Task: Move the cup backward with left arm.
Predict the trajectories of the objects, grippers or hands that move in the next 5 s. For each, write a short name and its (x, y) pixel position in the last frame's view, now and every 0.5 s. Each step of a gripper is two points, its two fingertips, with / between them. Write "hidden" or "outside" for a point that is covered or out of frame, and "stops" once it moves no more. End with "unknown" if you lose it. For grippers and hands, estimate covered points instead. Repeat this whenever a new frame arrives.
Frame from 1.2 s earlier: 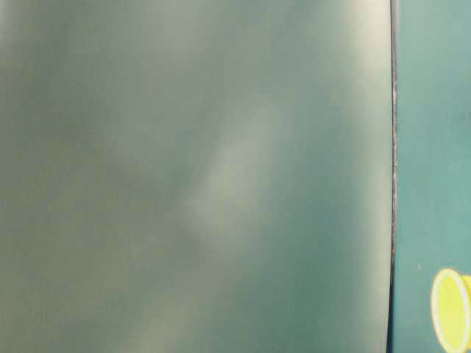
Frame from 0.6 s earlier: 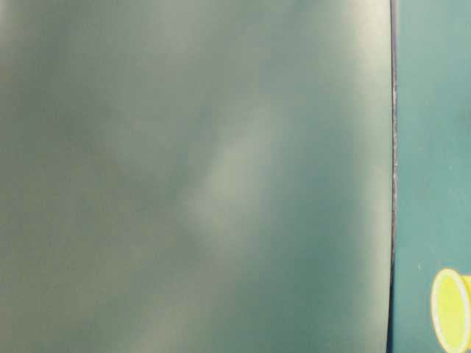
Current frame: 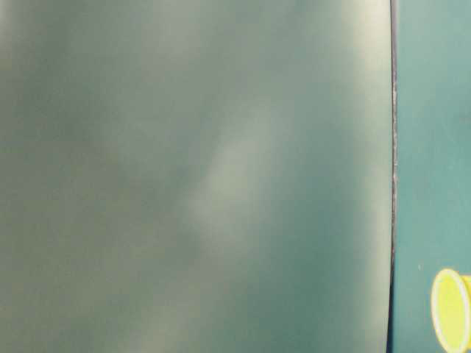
yellow cup: (458, 311) (458, 311) (458, 311) (458, 311) (458, 311) (458, 301) (459, 290) (456, 280) (445, 272) (420, 267) (392, 265)
black and white gripper: outside outside outside outside (462, 331)/(470, 352) (460, 312)/(470, 344) (458, 292)/(470, 323) (449, 283)/(470, 304) (431, 276)/(461, 280) (407, 268)/(434, 263) (383, 263)/(401, 256)

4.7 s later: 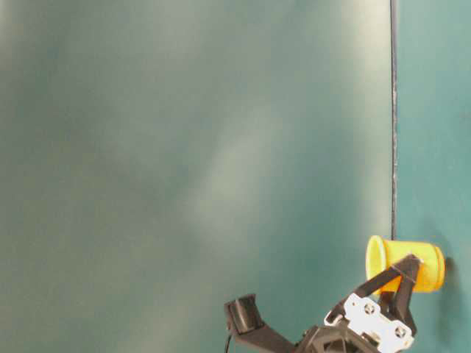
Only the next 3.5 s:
yellow cup: (405, 265) (382, 265) (371, 265) (366, 265) (366, 265) (365, 267) (366, 269) (367, 271)
black and white gripper: (394, 265)/(417, 258) (374, 261)/(389, 255) (365, 260)/(378, 254) (361, 260)/(374, 254) (361, 260)/(374, 254) (361, 262)/(373, 256) (361, 264)/(373, 258) (362, 265)/(374, 260)

